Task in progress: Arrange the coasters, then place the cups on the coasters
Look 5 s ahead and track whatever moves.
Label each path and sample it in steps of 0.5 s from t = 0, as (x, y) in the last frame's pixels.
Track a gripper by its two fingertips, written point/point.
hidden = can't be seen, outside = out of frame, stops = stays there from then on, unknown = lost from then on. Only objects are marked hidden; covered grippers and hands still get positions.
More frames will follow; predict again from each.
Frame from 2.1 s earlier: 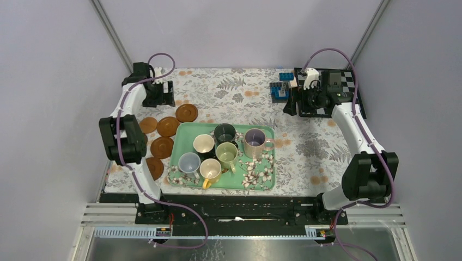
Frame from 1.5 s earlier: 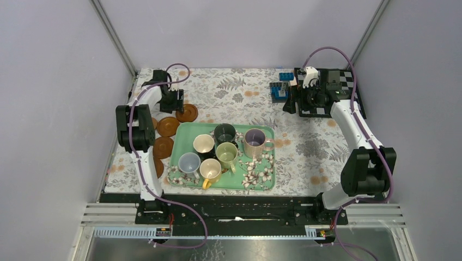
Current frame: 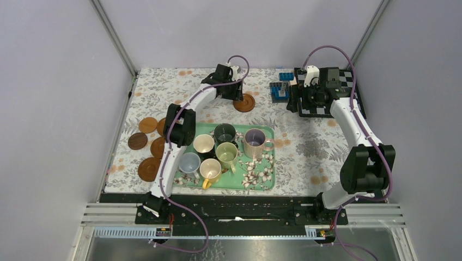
brown wooden coaster: (244, 102) (244, 102) (244, 102) (244, 102) (244, 102) (244, 102) (244, 102) (244, 102) (245, 104) (251, 109) (256, 110)
brown wooden coaster: (167, 126) (167, 126) (167, 126) (168, 126) (169, 123) (181, 104) (197, 103) (205, 103) (210, 105) (214, 108) (215, 108)
small light orange coaster: (148, 125) (148, 125) (148, 125) (148, 124) (149, 121) (152, 110) hidden hidden hidden (152, 110) hidden
robot's left gripper: (234, 98)/(242, 99) (214, 87)/(227, 86) (156, 110)/(169, 108) (153, 118)/(166, 120) (158, 117)/(167, 119) (173, 100)/(181, 102) (188, 99)/(196, 99) (198, 99)/(207, 98) (204, 98)/(213, 96) (213, 97)/(221, 95) (199, 104)/(210, 102)
robot's right gripper: (287, 108)/(304, 103) (282, 107)/(298, 103) (275, 107)/(290, 102) (274, 107)/(289, 102) (274, 107)/(288, 102) (262, 98)/(274, 92) (247, 99)/(253, 95) (244, 102)/(248, 99) (247, 104)/(248, 102) (255, 110)/(256, 108) (260, 109)/(261, 107)

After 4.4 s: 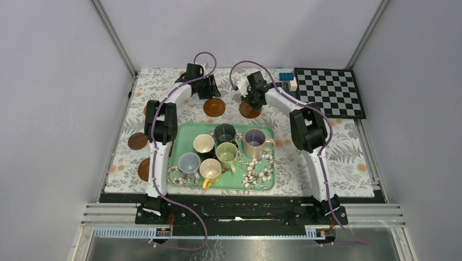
brown wooden coaster: (250, 109) (255, 110) (258, 110) (260, 110) (265, 110) (271, 112) stops
brown wooden coaster: (214, 107) (214, 108) (217, 109) (221, 109) (222, 110) (222, 110) (231, 112) (238, 114) (238, 114) (239, 113) (241, 111)
robot's left gripper: (213, 97)/(220, 95) (202, 102)/(213, 100) (206, 105)/(215, 104) (214, 102)/(222, 100) (212, 103)/(224, 100) (211, 106)/(221, 104) (222, 108)/(228, 105) (229, 106)/(237, 101) (187, 110)/(202, 105) (147, 136)/(163, 135) (145, 142)/(160, 146)
robot's right gripper: (254, 109)/(255, 107) (259, 109)/(260, 108) (261, 108)/(263, 106) (263, 107)/(265, 105) (267, 109)/(269, 106) (274, 111)/(275, 108) (275, 113)/(279, 107) (266, 111)/(270, 105) (242, 103)/(247, 95) (240, 114)/(245, 106) (244, 109)/(249, 101)

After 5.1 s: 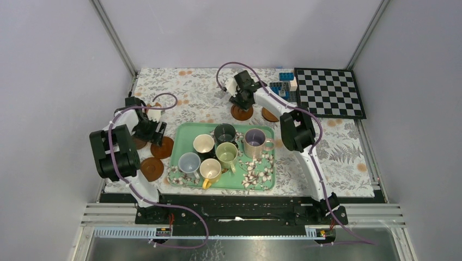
brown wooden coaster: (162, 147) (166, 133) (191, 108) (204, 107) (213, 109) (219, 110) stops
brown wooden coaster: (151, 169) (151, 169) (151, 169) (151, 169) (151, 169) (151, 169) (151, 168) (151, 168) (154, 160) (166, 126) (179, 110)
robot's left gripper: (148, 141)/(161, 145) (159, 127)/(168, 129) (183, 105)/(189, 106) (209, 106)/(214, 107) (208, 108)/(214, 109) (194, 108)/(207, 108) (135, 145)/(148, 149) (144, 153)/(154, 163) (149, 148)/(156, 154) (162, 116)/(169, 119) (178, 104)/(184, 108)
robot's right gripper: (245, 109)/(249, 101) (248, 110)/(253, 102) (248, 110)/(253, 102) (246, 97)/(253, 89) (243, 98)/(251, 91) (241, 96)/(249, 89) (237, 102)/(248, 91) (237, 103)/(248, 93) (239, 103)/(250, 92) (241, 102)/(252, 91) (242, 101)/(254, 90)

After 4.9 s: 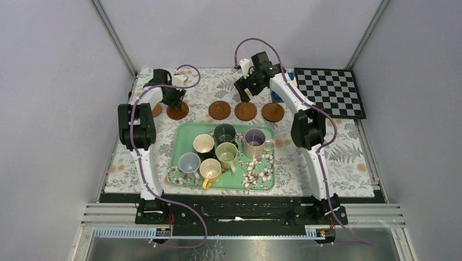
brown wooden coaster: (178, 110) (188, 109) stops
small light orange coaster: (152, 110) hidden hidden (152, 110) (152, 110) (156, 110) (160, 111) (165, 112) stops
robot's left gripper: (174, 104)/(181, 107) (186, 105)/(192, 108) (185, 107)/(192, 111) (176, 86)/(188, 89) (137, 108)/(151, 105) (142, 109)/(154, 107) (149, 113)/(157, 112) (157, 111)/(165, 111) (154, 106)/(167, 104) (117, 132)/(132, 127) (123, 153)/(137, 147)

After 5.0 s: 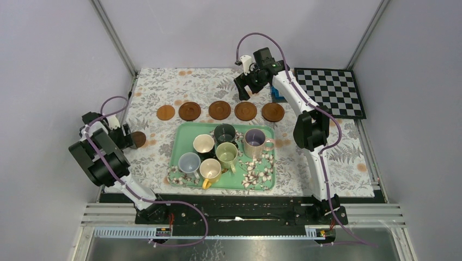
small dark brown coaster: (136, 140) (141, 128) (145, 115) (145, 111) stops
pink mug with purple interior: (256, 143) (256, 143) (256, 143) (256, 143) (256, 143) (256, 143) (256, 143) (256, 143) (254, 142) (254, 139) (257, 123)
robot's left gripper: (123, 153)/(136, 147) (130, 135)/(140, 132) (135, 120)/(144, 117) (133, 116)/(144, 113) (131, 92)/(148, 90) (149, 105)/(164, 105) (154, 103)/(169, 103) stops
robot's right gripper: (240, 99)/(252, 89) (242, 103)/(254, 93) (242, 102)/(254, 93) (242, 102)/(254, 92) (240, 90)/(251, 79) (270, 127)/(278, 111) (274, 148)/(279, 130) (267, 150)/(267, 135) (265, 149)/(265, 143) (264, 146)/(265, 142) (261, 132)/(262, 128)

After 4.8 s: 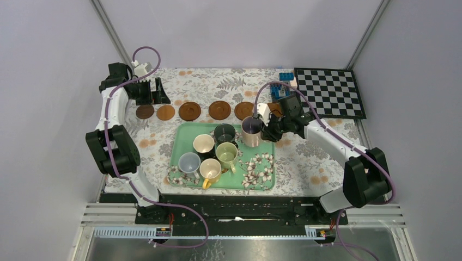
pink mug with purple interior: (253, 131) (267, 105) (276, 102) stops
robot's left gripper: (154, 103)/(170, 102) (154, 101)/(170, 99) (155, 99)/(171, 98) (155, 99)/(171, 97) (156, 100)/(172, 98) (156, 100)/(172, 98) (156, 100)/(172, 98) (157, 101)/(173, 99) (157, 101)/(174, 100) (161, 98)/(178, 99) (179, 93)/(192, 104)
robot's right gripper: (262, 138)/(263, 134) (273, 115)/(275, 112) (281, 111)/(284, 109) (282, 112)/(284, 110) (281, 111)/(284, 109) (282, 112)/(284, 110) (280, 111)/(286, 106) (279, 113)/(286, 106) (280, 112)/(286, 106) (277, 115)/(289, 103) (279, 105)/(293, 93)

